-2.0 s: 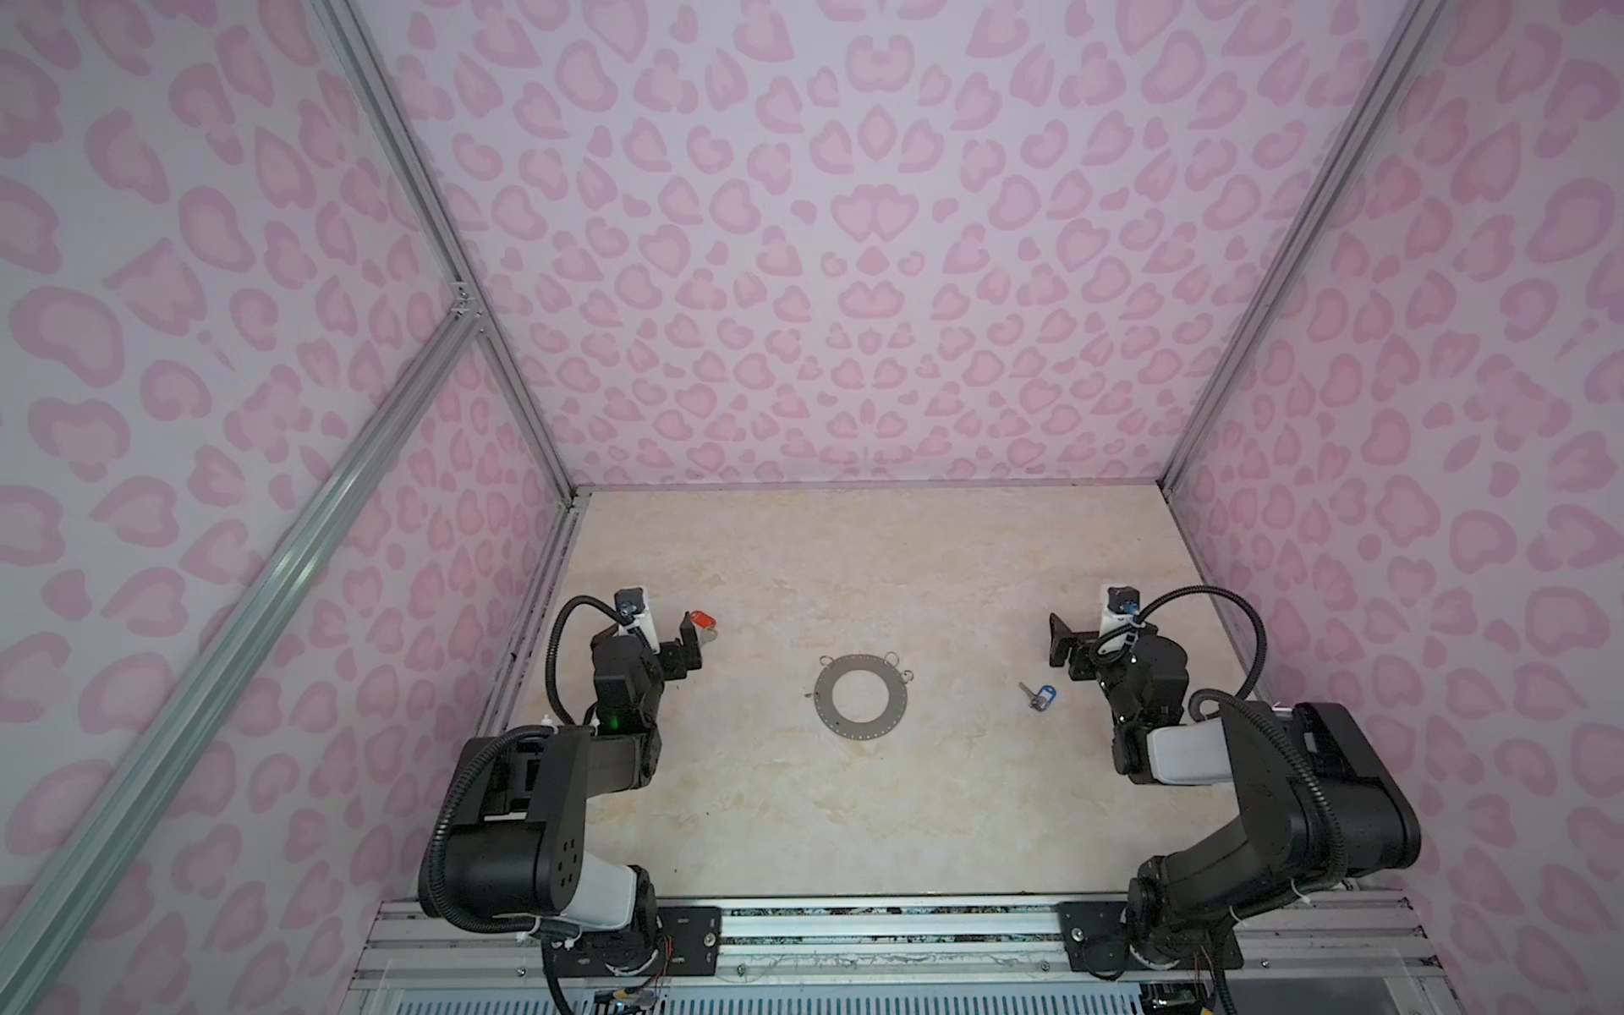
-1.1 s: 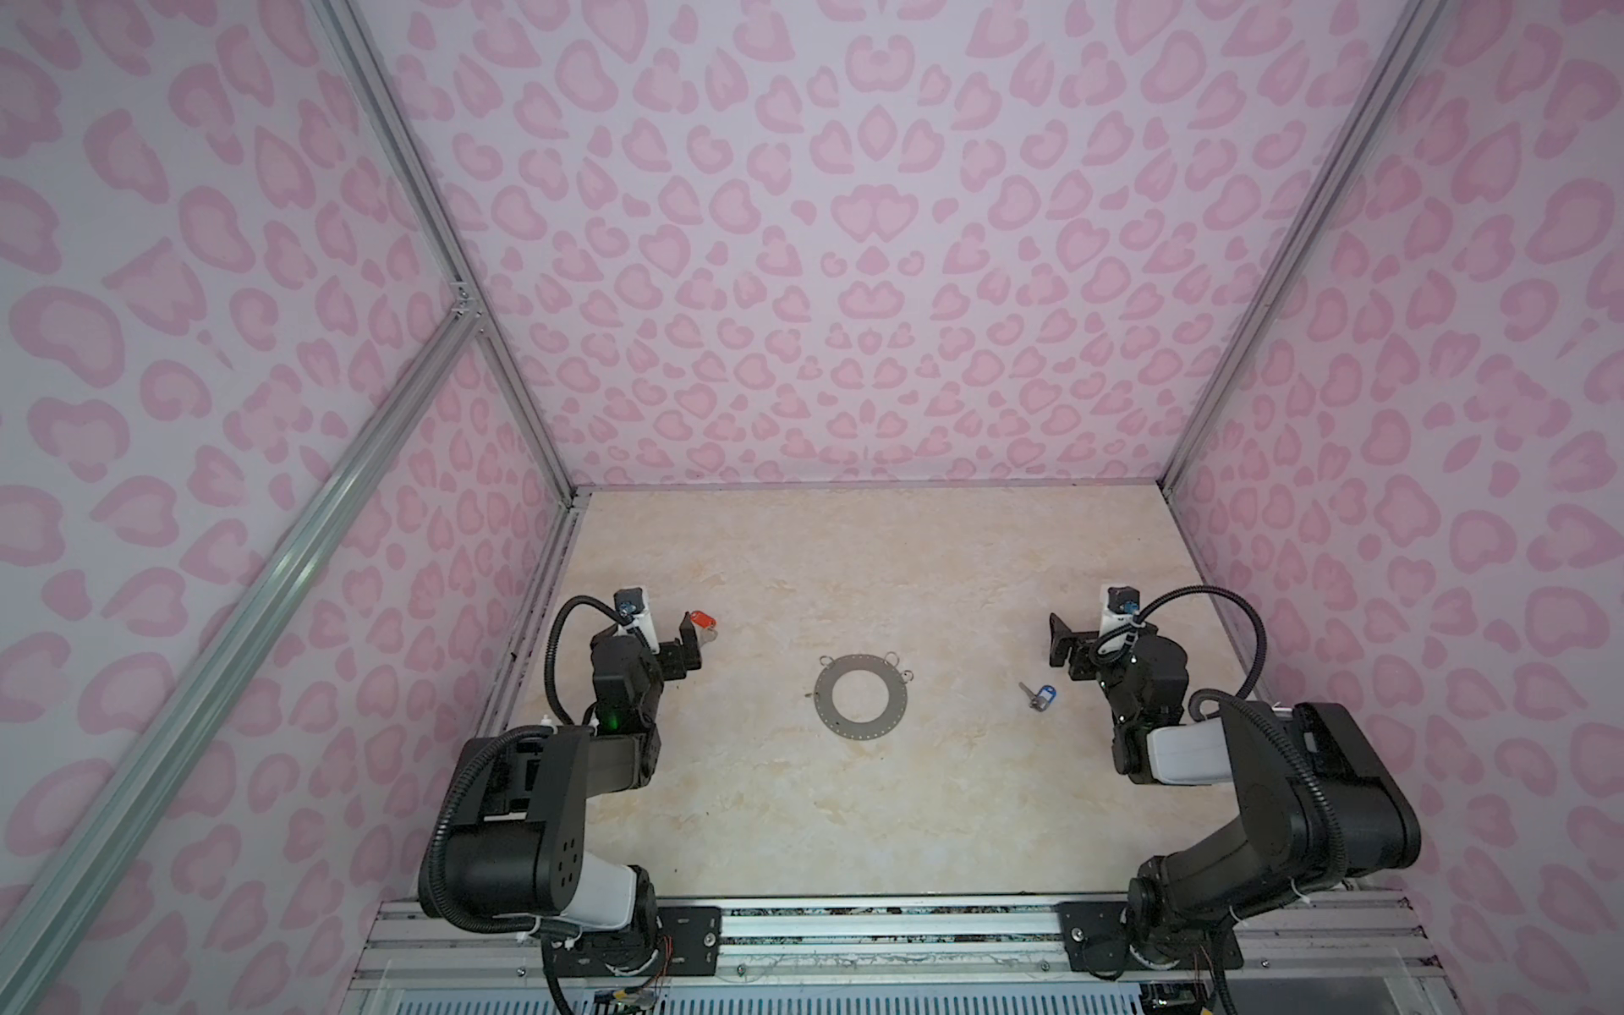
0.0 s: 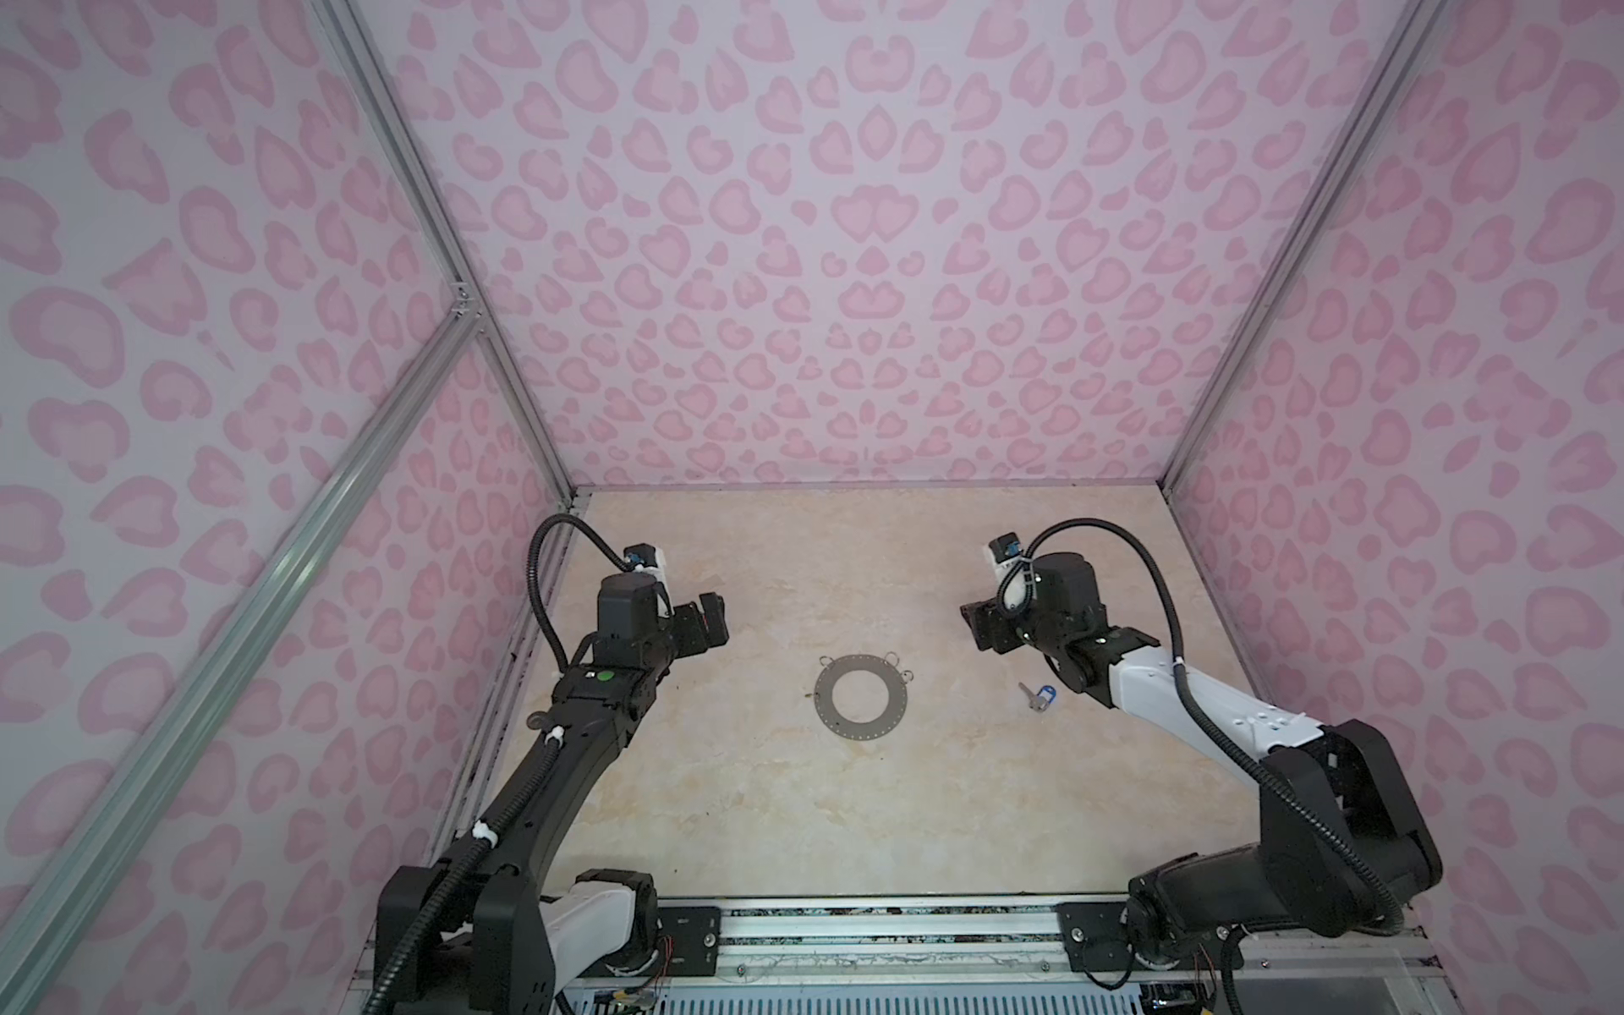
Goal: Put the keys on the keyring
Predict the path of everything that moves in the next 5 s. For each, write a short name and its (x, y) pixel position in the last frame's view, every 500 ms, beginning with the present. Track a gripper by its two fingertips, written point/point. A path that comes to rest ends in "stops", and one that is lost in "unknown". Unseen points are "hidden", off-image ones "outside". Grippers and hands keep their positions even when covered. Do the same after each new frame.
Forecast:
robot's left gripper: (658, 616)/(719, 602) (671, 656)/(725, 630) (661, 665)/(706, 633) (656, 670)/(702, 639) (654, 667)/(699, 638) (653, 668)/(699, 641) (646, 669)/(695, 645) (646, 666)/(696, 649) (699, 638)/(745, 647) (744, 655)/(767, 679) (777, 683)/(790, 707)
robot's right gripper: (963, 610)/(1008, 592) (873, 684)/(887, 656) (830, 698)/(831, 676) (818, 702)/(818, 682) (818, 697)/(818, 687) (815, 694)/(815, 690) (814, 695)/(814, 694) (831, 682)/(831, 681) (863, 661)/(863, 660) (877, 674)/(877, 673) (875, 675)/(875, 674)

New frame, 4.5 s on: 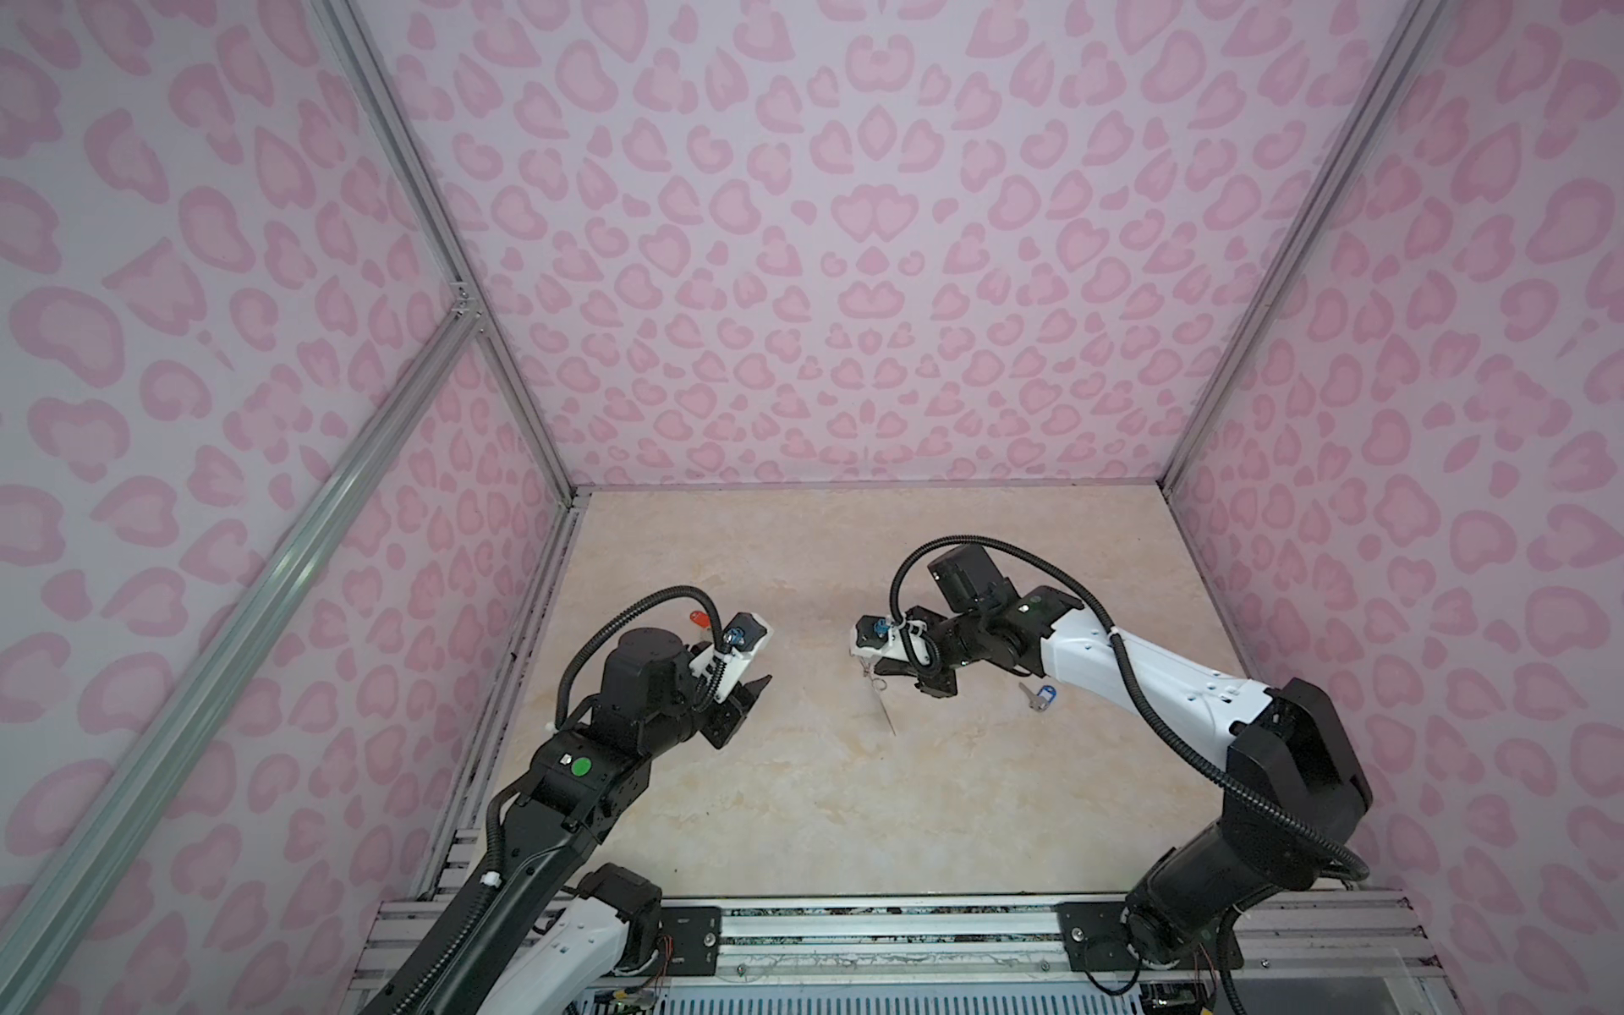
large flat metal keyring disc: (883, 700) (867, 708) (851, 716) (852, 726) (859, 726) (854, 735) (848, 731) (853, 731) (864, 730) stops
robot's left gripper: (742, 653)/(767, 677) (775, 683)/(788, 707) (799, 675)/(810, 698) (822, 682)/(830, 700) (835, 676)/(842, 692) (840, 683)/(847, 700) (845, 687)/(849, 697) (852, 694)/(853, 695) (856, 695)/(856, 696) stops

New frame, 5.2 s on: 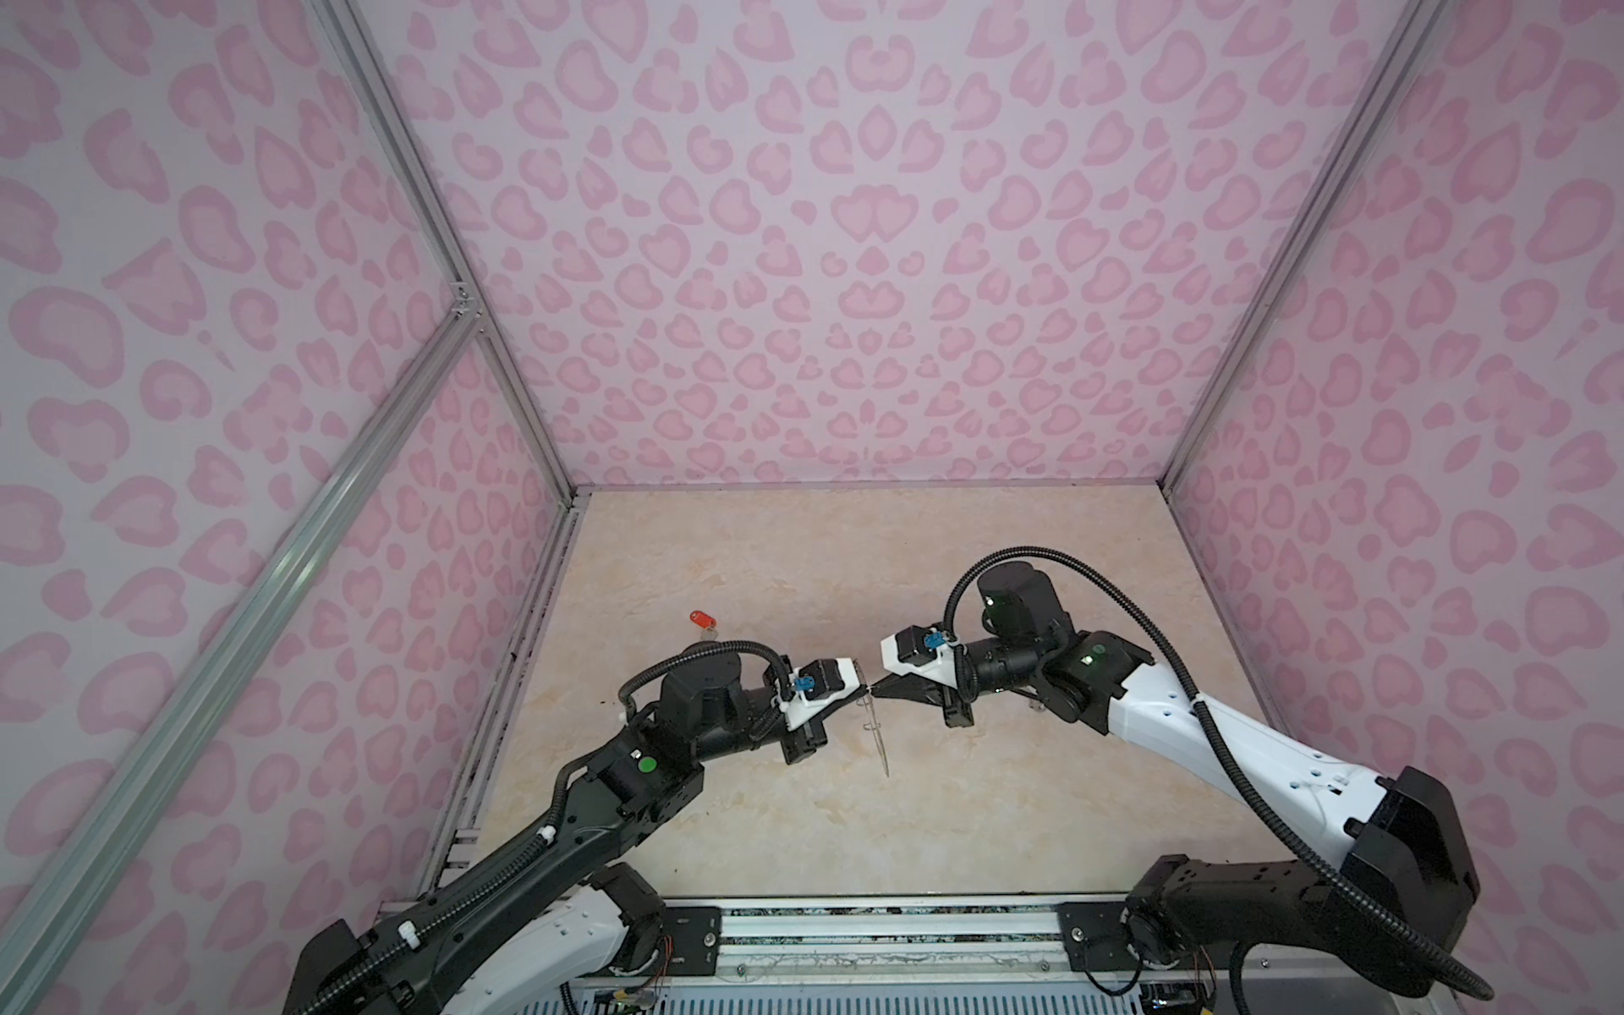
robot's right gripper: (872, 693)/(872, 692) (872, 694)/(872, 693) (871, 703)/(871, 702) (866, 709)/(866, 708) (871, 708)/(870, 691) (958, 664)/(979, 650) (1014, 671)/(1043, 669) (1025, 696)/(1051, 694) (1009, 693)/(1036, 691) (996, 690)/(1022, 686) (996, 682)/(1022, 679)

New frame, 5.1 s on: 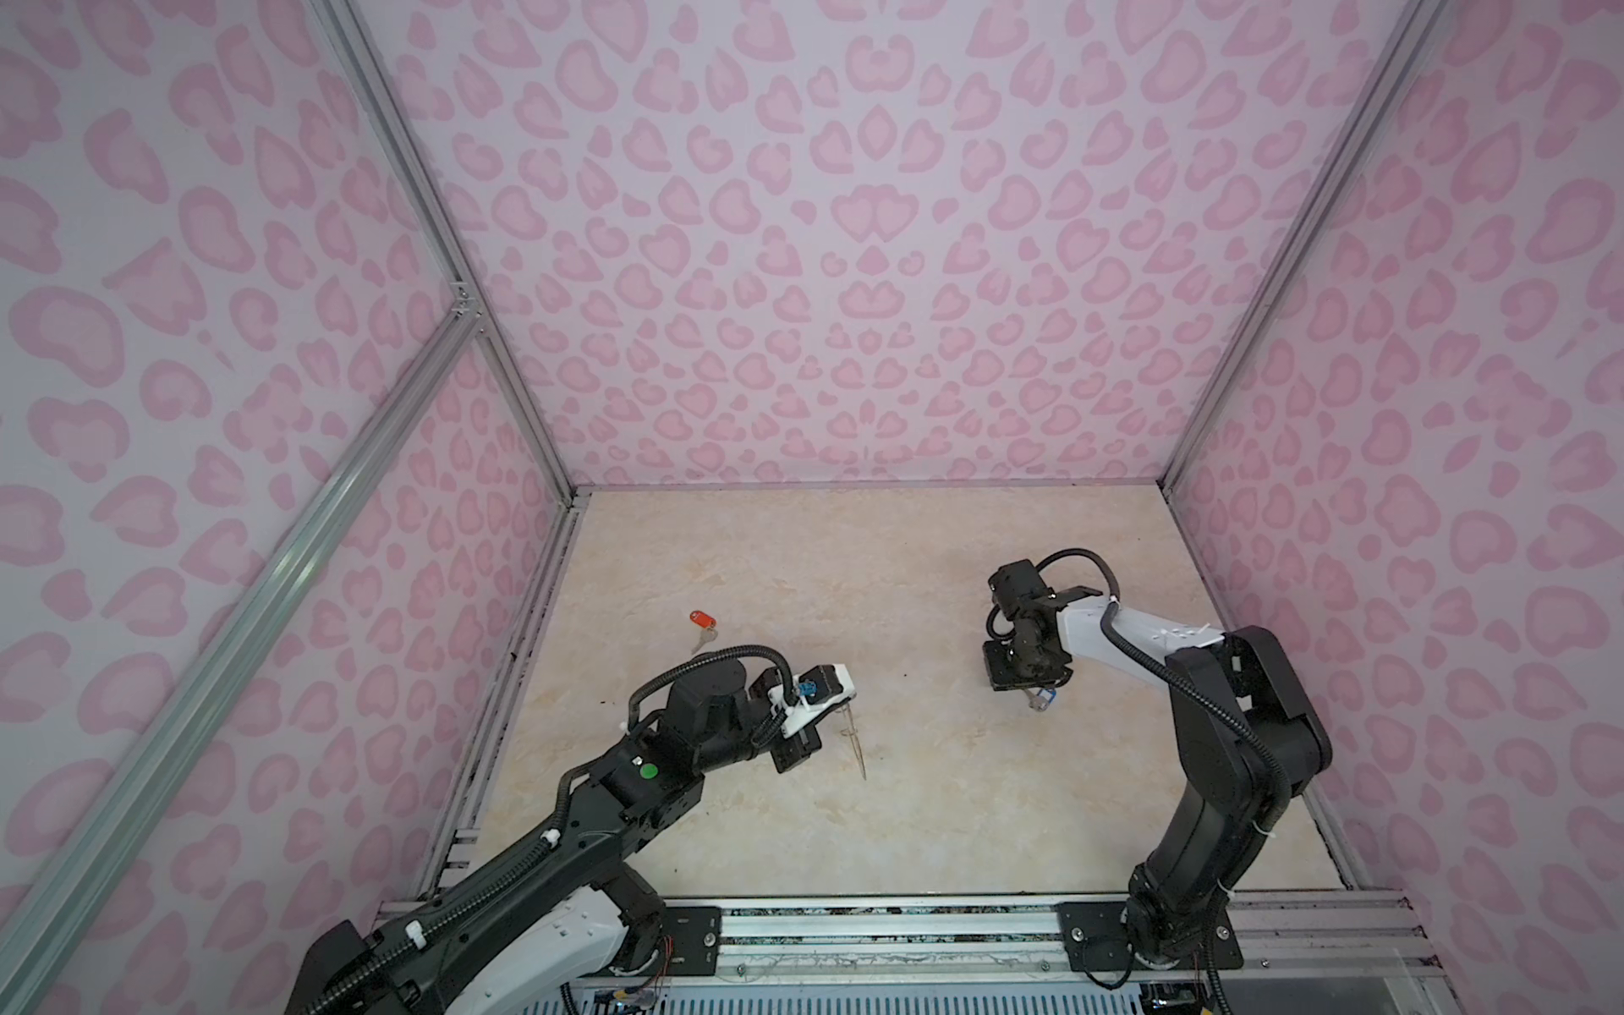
key with blue tag: (1038, 695) hidden (1030, 705) (1030, 705) (1030, 705) (1030, 705) (1030, 705) hidden hidden (974, 726) (948, 715)
robot's right gripper: (993, 684)/(1018, 682) (1002, 727)/(1025, 724) (1028, 698)/(1048, 699) (1033, 705)/(1048, 707) (1037, 704)/(1054, 706) (1043, 702)/(1056, 703) (1037, 704)/(1049, 705) (1034, 709)/(1040, 710) (1027, 703)/(1027, 703) (972, 698)/(973, 697) (944, 702)/(945, 702)

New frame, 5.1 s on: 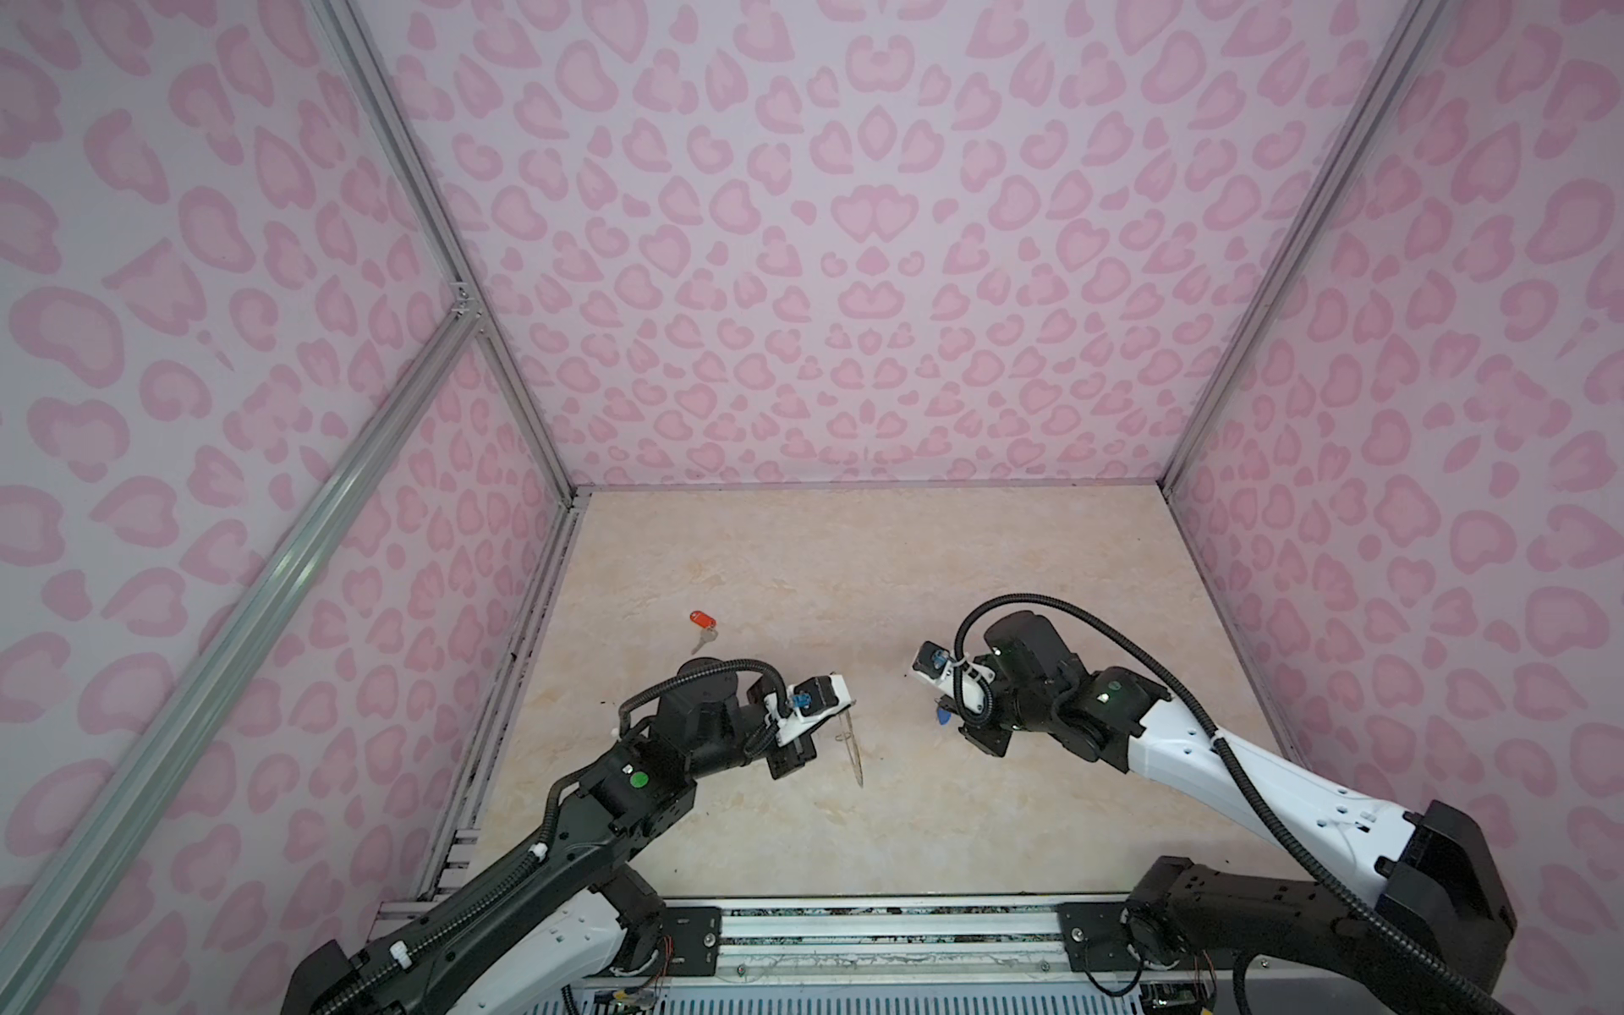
large flat metal keyring disc: (853, 743) (865, 752) (874, 758) (880, 763) stops
key with blue tag: (944, 713) (921, 730) (914, 727) (905, 728) stops
robot's left gripper: (847, 704)/(847, 705) (860, 711)/(860, 712) (878, 713)/(879, 714) (884, 725)/(884, 726) stops
robot's right gripper: (943, 705)/(943, 705) (927, 716)/(927, 715) (917, 718)/(917, 717) (910, 715)/(910, 714) (902, 728)/(902, 727) (903, 724)/(903, 723) (907, 710)/(907, 709) (904, 724)/(905, 722) (906, 727)/(906, 726) (909, 724)/(909, 723) (921, 725)/(926, 702)

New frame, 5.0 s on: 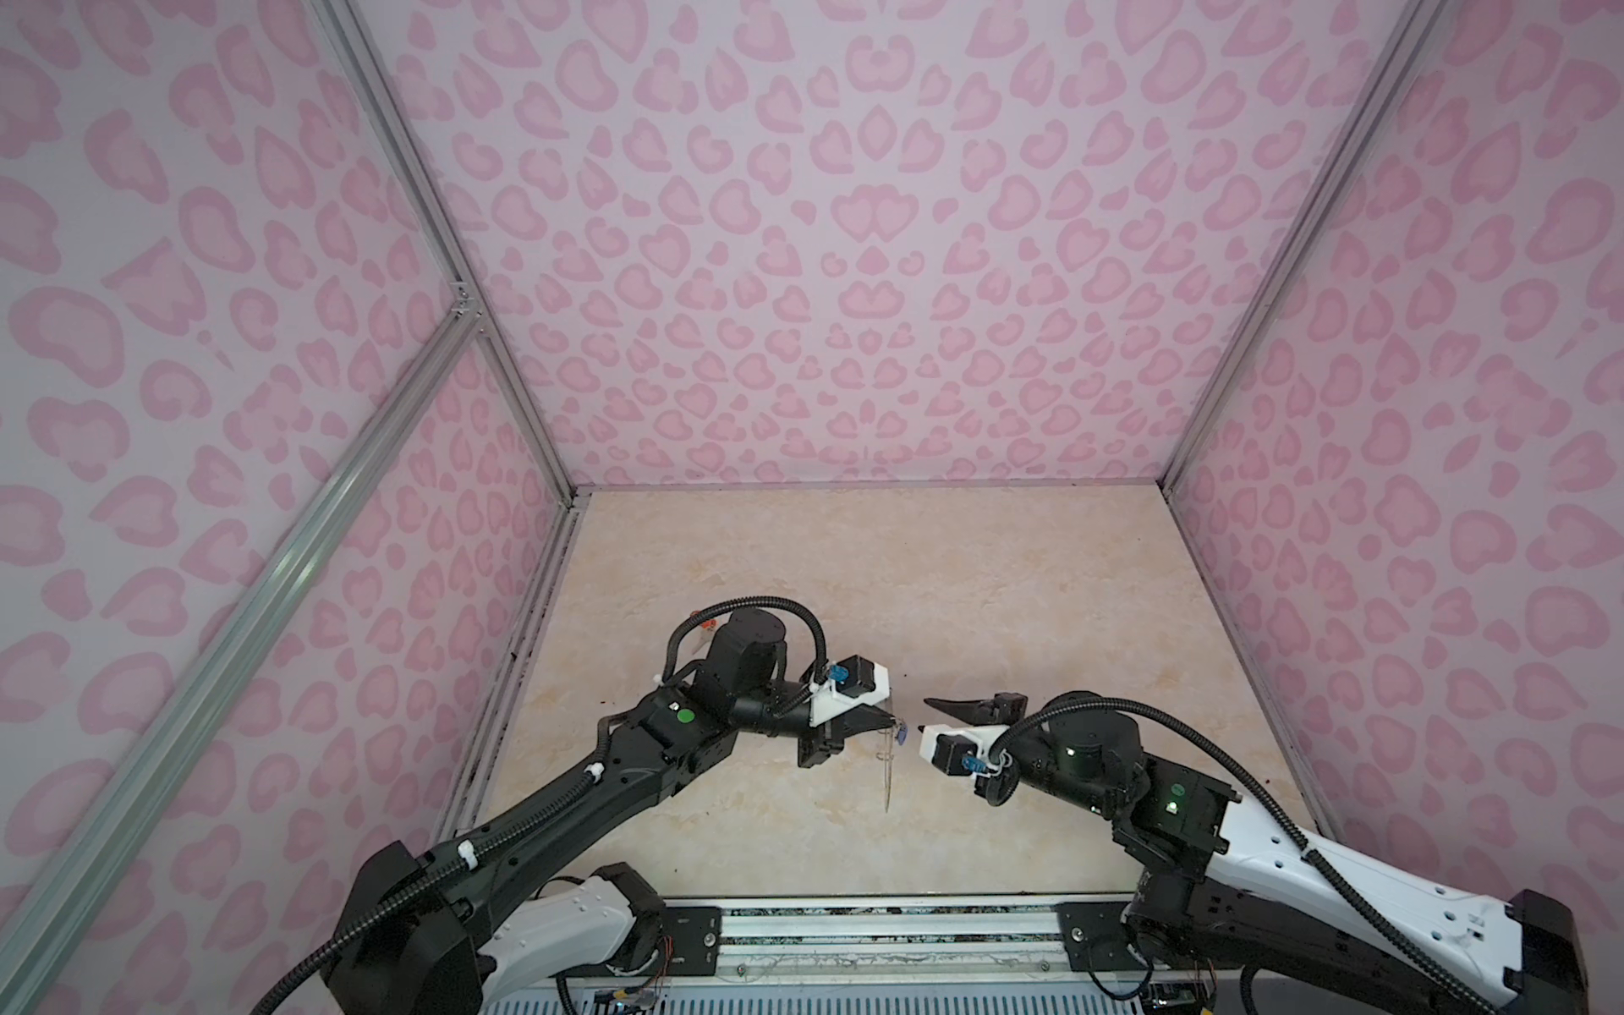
robot's left gripper: (893, 722)/(893, 723) (894, 713)/(894, 714) (891, 712)/(891, 713) (889, 709)/(890, 711) (893, 711)/(893, 712) (892, 713)/(893, 714) (892, 703)/(893, 721) (885, 687)/(888, 711) (899, 699)/(899, 717) stops

